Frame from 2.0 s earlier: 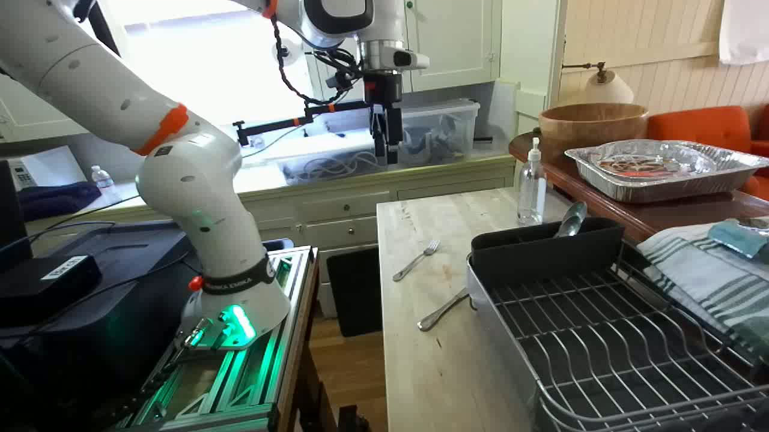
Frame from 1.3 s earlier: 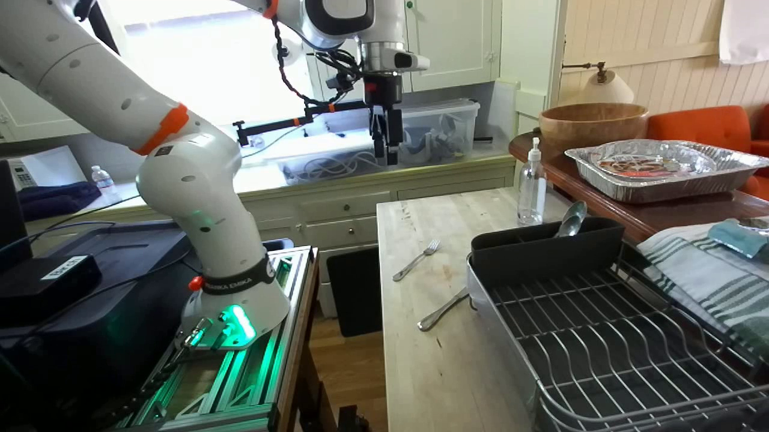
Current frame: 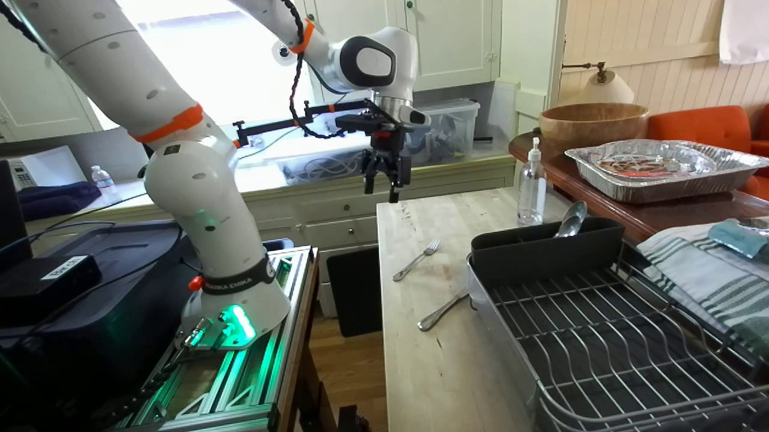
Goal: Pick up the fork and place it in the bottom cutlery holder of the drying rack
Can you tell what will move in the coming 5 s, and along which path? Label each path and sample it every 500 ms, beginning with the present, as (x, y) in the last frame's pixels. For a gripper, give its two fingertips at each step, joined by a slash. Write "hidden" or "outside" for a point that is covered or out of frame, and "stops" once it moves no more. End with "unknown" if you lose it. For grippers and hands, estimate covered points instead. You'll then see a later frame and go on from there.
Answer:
silver fork: (417, 259) (417, 259) (417, 259) (417, 259) (417, 259) (417, 259) (417, 259) (418, 260) (422, 261) (424, 256) (425, 238)
gripper: (393, 203)/(370, 195) (402, 225)/(375, 217) (411, 241)/(382, 234) (412, 240)/(383, 233) (421, 242)/(393, 236) (427, 252)/(401, 245) (430, 263)/(407, 254) (431, 264)/(416, 258) (428, 261)/(426, 260) (430, 260)/(428, 259) (435, 240)/(433, 240)

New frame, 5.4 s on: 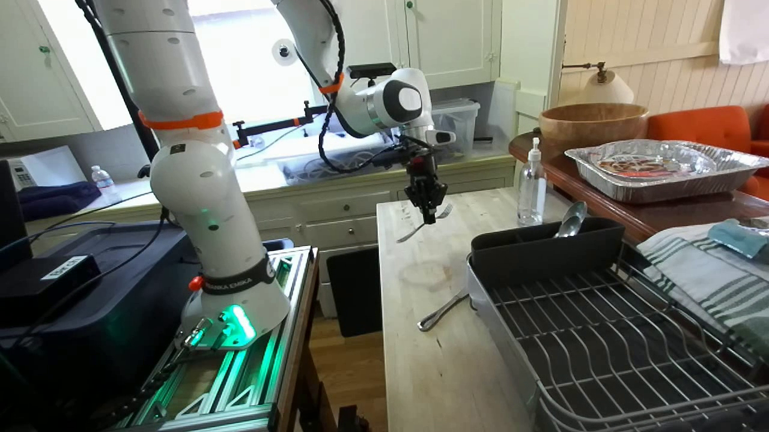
silver fork: (425, 223) (435, 210) (446, 197) (461, 194) (477, 190) (481, 190) (484, 191) (490, 187) (492, 190) (493, 194) (492, 200)
gripper: (432, 223)/(430, 223) (435, 208)/(433, 209) (454, 196)/(452, 196) (475, 187)/(472, 189) (484, 186)/(481, 187) (487, 186)/(484, 188) (490, 188)/(487, 189) (495, 182)/(492, 183) (498, 180)/(496, 182) (497, 189)/(494, 190) (496, 198)/(493, 199)

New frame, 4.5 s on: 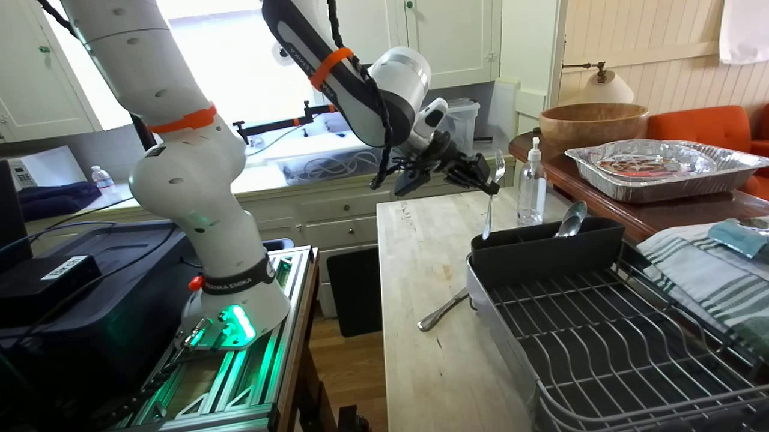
silver fork: (493, 194) (492, 200) (491, 208) (489, 216) (488, 225) (493, 232) (504, 238) (511, 242) stops
gripper: (496, 190)/(494, 191) (496, 199)/(493, 199) (494, 205)/(491, 205) (491, 213)/(489, 214) (491, 221)/(489, 221) (490, 228)/(489, 228) (485, 235)/(477, 232) (480, 238)/(464, 232) (471, 232)/(454, 224) (452, 226)/(434, 214) (430, 252)/(413, 233)

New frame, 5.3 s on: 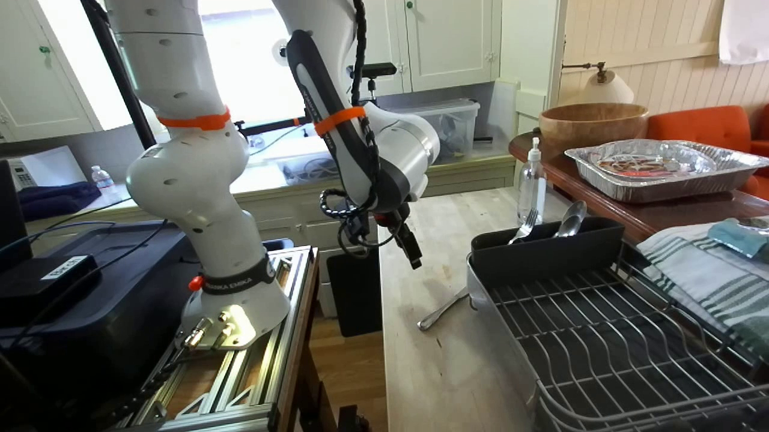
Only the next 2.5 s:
gripper: (417, 265)/(402, 245) (407, 274)/(393, 254) (415, 254)/(401, 235) (414, 200)/(401, 184) (403, 198)/(392, 183) (395, 206)/(386, 191)

